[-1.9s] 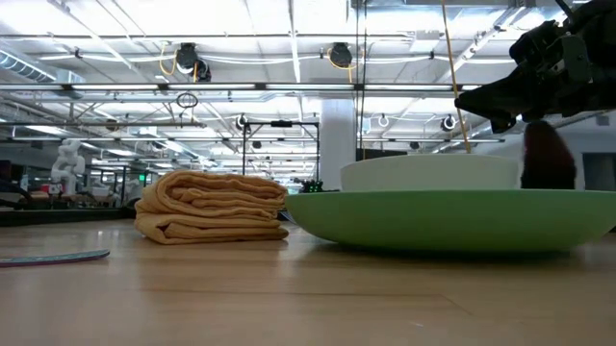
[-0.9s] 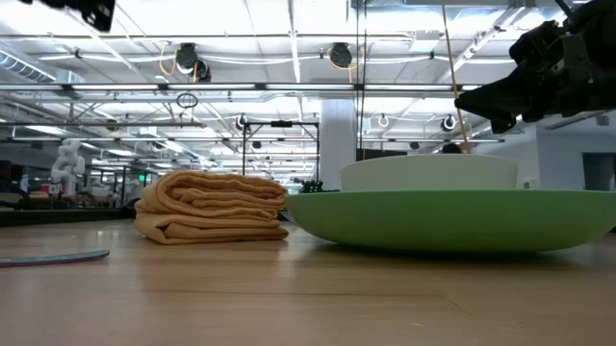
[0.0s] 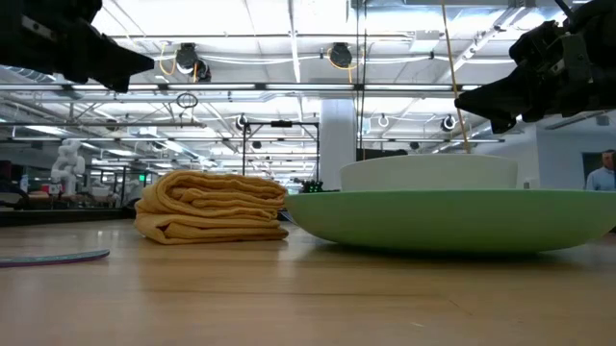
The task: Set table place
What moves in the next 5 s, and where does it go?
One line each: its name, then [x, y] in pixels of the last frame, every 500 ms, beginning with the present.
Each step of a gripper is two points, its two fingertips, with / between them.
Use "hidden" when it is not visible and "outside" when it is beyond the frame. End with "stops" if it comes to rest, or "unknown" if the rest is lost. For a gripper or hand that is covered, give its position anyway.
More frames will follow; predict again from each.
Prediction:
robot's left gripper: [151, 65]/[151, 65] [152, 68]/[152, 68] [152, 82]/[152, 82] [152, 81]/[152, 80] [152, 88]/[151, 88] [152, 89]/[150, 88] [152, 92]/[150, 92] [151, 95]/[149, 95] stops
robot's right gripper: [459, 97]/[456, 101] [459, 97]/[456, 101] [459, 97]/[456, 101] [459, 95]/[456, 99] [450, 59]/[448, 64] [424, 54]/[424, 61] [392, 83]/[394, 89] [370, 97]/[373, 102] [351, 109]/[353, 114] [332, 133]/[336, 137] [324, 162]/[333, 168]

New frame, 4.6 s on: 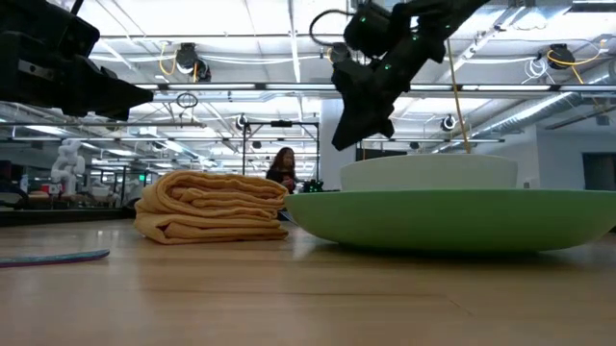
robot's right gripper: [334, 141]/[337, 145] [322, 164]/[332, 171] [328, 169]/[338, 175] [322, 160]/[332, 167] [311, 152]/[322, 160] [307, 198]/[318, 202] [316, 206]/[326, 207] [319, 214]/[328, 214] [323, 225]/[330, 224] [324, 224]/[324, 224] [303, 205]/[304, 205]

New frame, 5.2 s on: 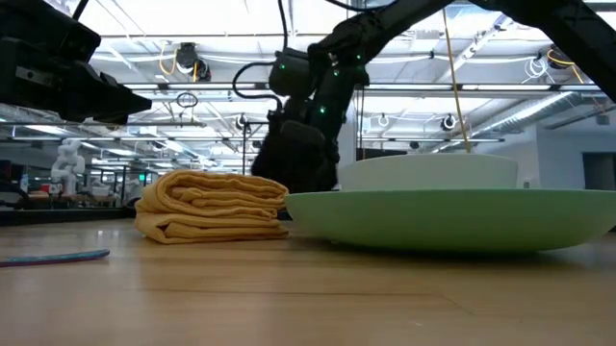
metal fork: hidden hidden [333, 152] [360, 117] [372, 103] [398, 71] [435, 72] [451, 79] [487, 90] [530, 107] [557, 125]
robot's right gripper: [299, 192]/[299, 192] [302, 190]/[302, 190] [317, 147]/[317, 147] [341, 110]/[341, 110] [345, 105]/[345, 105] [378, 66]/[378, 66] [415, 66]/[415, 66] [426, 74]/[426, 74] [458, 79]/[458, 79] [499, 101]/[499, 101] [537, 118]/[537, 118]

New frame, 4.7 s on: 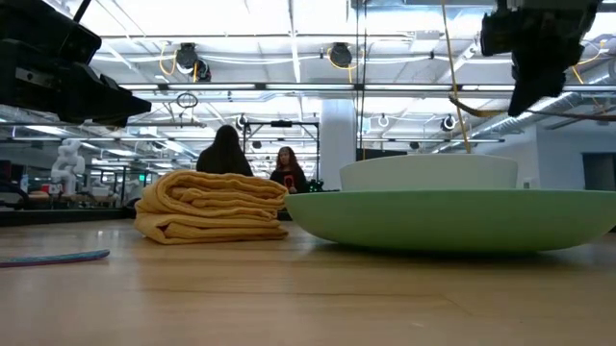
metal fork: [544, 113] [566, 133] [589, 152] [611, 171] [614, 181] hidden hidden hidden hidden hidden hidden
robot's left gripper: [148, 109]/[147, 108] [148, 110]/[146, 110] [144, 124]/[142, 124] stops
robot's right gripper: [514, 106]/[514, 106] [549, 121]/[549, 121] [575, 140]/[575, 140] [587, 161]/[587, 161] [597, 169]/[597, 169] outside outside outside outside outside outside

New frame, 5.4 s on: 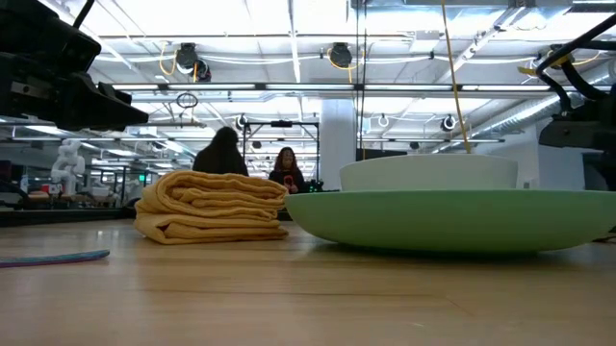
robot's right gripper: outside outside outside outside outside [610, 209]/outside [589, 189]/[589, 189] [546, 169]/[546, 169] [534, 150]/[534, 150] [470, 54]/[470, 54] outside

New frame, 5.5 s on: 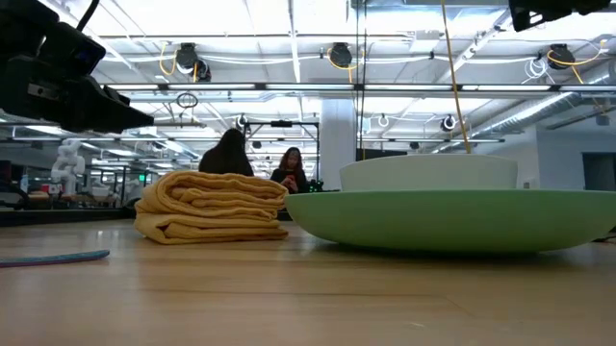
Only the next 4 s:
robot's right gripper: outside outside outside outside outside [501, 24]/[501, 24] [462, 57]/[462, 57] [475, 24]/[475, 24] [494, 5]/[494, 5]

